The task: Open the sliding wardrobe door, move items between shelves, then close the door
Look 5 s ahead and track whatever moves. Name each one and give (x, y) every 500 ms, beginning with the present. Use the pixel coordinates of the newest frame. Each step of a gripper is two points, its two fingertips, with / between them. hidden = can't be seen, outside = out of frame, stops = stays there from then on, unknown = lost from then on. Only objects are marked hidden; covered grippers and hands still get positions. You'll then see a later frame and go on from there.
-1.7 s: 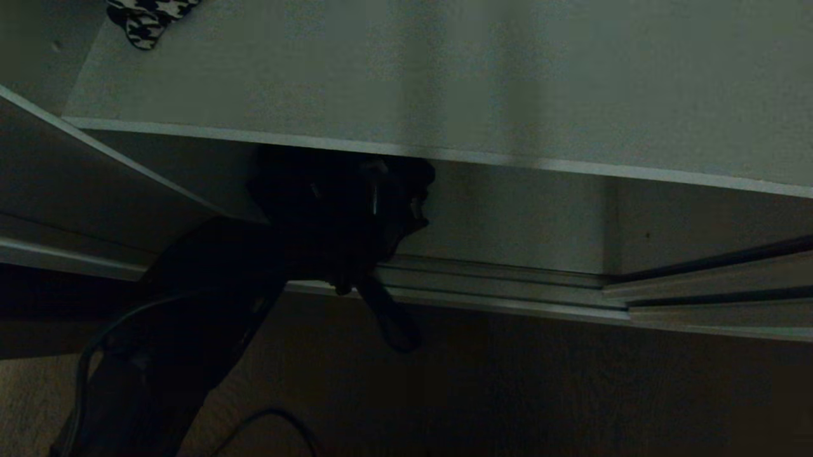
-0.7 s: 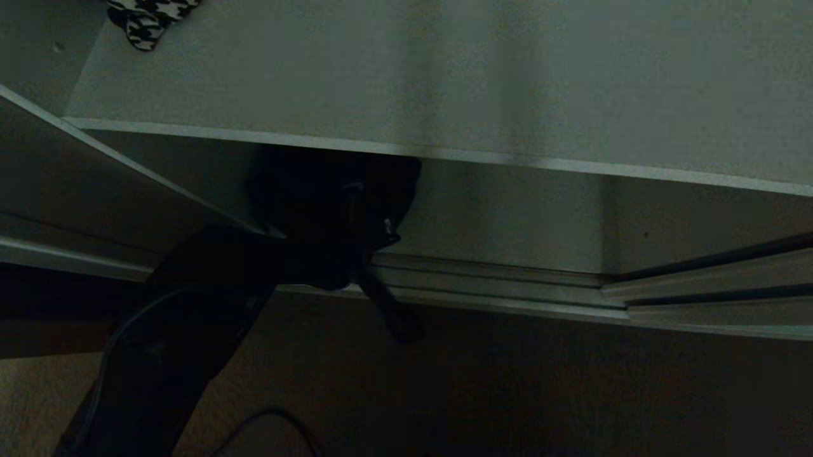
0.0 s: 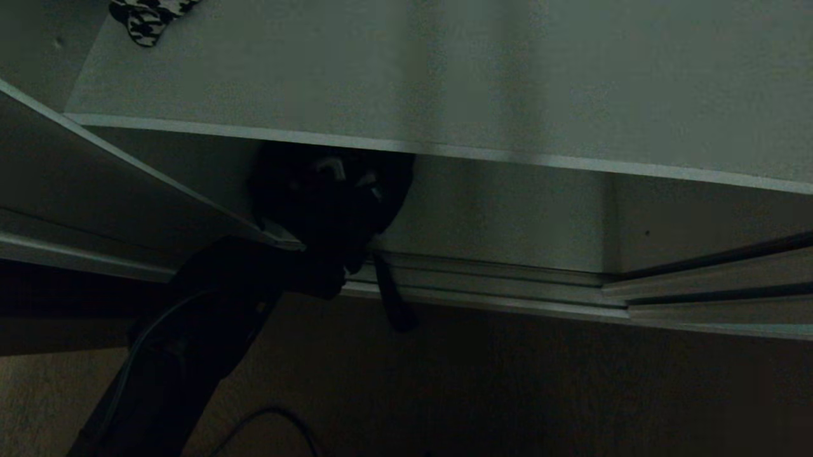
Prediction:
left gripper: (320, 161)/(342, 159) (332, 181)/(352, 179) (344, 201)/(363, 200) (356, 219)/(373, 219) (362, 212)/(379, 212) (368, 206)/(385, 206) (373, 203)/(389, 203) (373, 227)/(389, 228) (373, 256)/(387, 257) (375, 278)/(387, 281) (381, 279)/(394, 282)

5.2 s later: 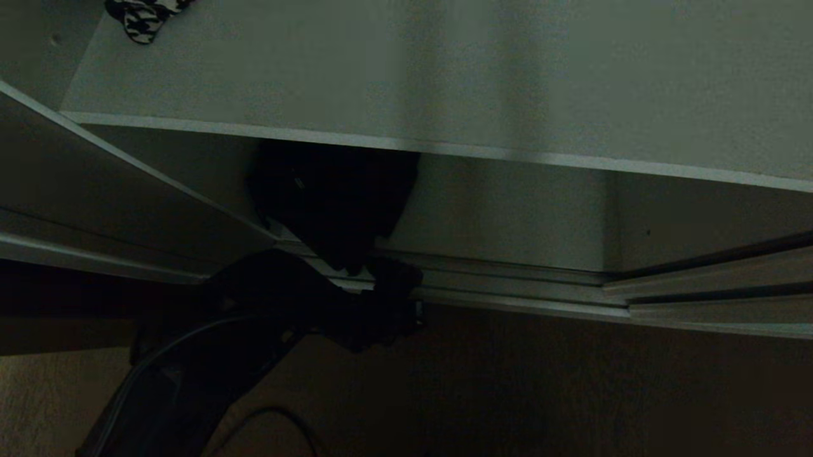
black bag with strap: (334, 196) (334, 196) (334, 195) (335, 192) (338, 186) (338, 185) (340, 181) (341, 178) stops
left gripper: (384, 279)/(396, 282) (386, 281)/(399, 283) (388, 281)/(401, 284) (382, 252)/(395, 254) (377, 213)/(391, 214) (372, 190)/(386, 191) (367, 179)/(381, 179) (361, 167)/(376, 168) (362, 174)/(377, 174) (353, 165)/(369, 164) (353, 140)/(368, 139)

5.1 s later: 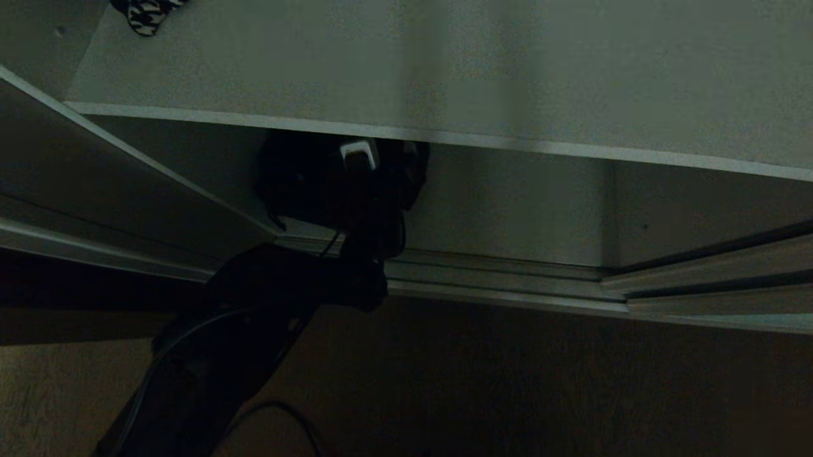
left gripper: (353, 136)/(368, 135) (365, 125)/(380, 123) (387, 128)/(403, 128) (402, 138)/(417, 138) (434, 150)/(450, 150) (418, 152)/(433, 152) (402, 153)/(417, 154) (388, 155)/(402, 156) (395, 154)/(408, 155) (401, 153)/(414, 154) (406, 156)/(419, 157)

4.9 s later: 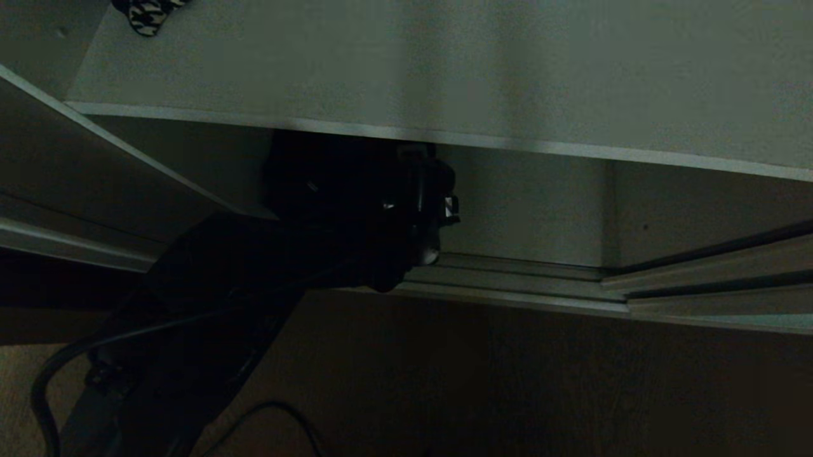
black bag with strap: (349, 175) (349, 175) (351, 175) (352, 175) (352, 176) (352, 176) (352, 155) (348, 125) stops
left gripper: (406, 156)/(419, 157) (405, 155)/(417, 156) (398, 152)/(410, 154) (398, 153)/(410, 155) (395, 176)/(416, 179) (389, 192)/(425, 196) (381, 187)/(428, 193) (382, 172)/(433, 180) (370, 169)/(421, 177) (322, 165)/(386, 173) (164, 132)/(255, 146)

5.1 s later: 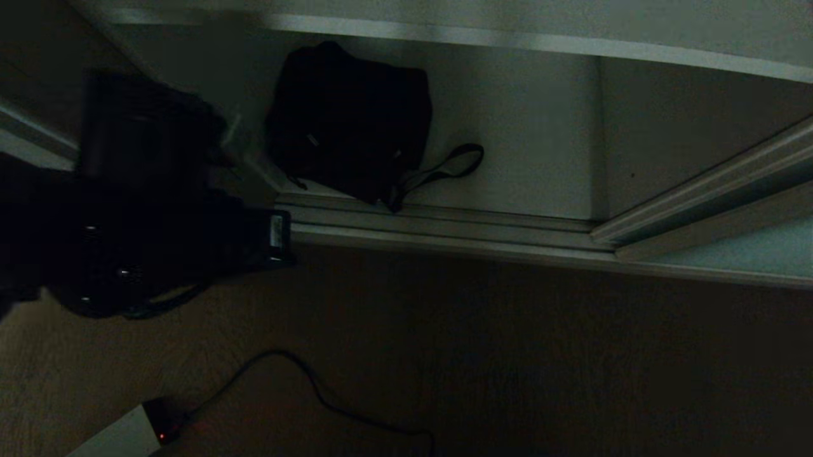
black bag with strap: (351, 124) (351, 124) (351, 124) (351, 124) (351, 124) (351, 124) (351, 124) (353, 135) (359, 159) (365, 188) (370, 214)

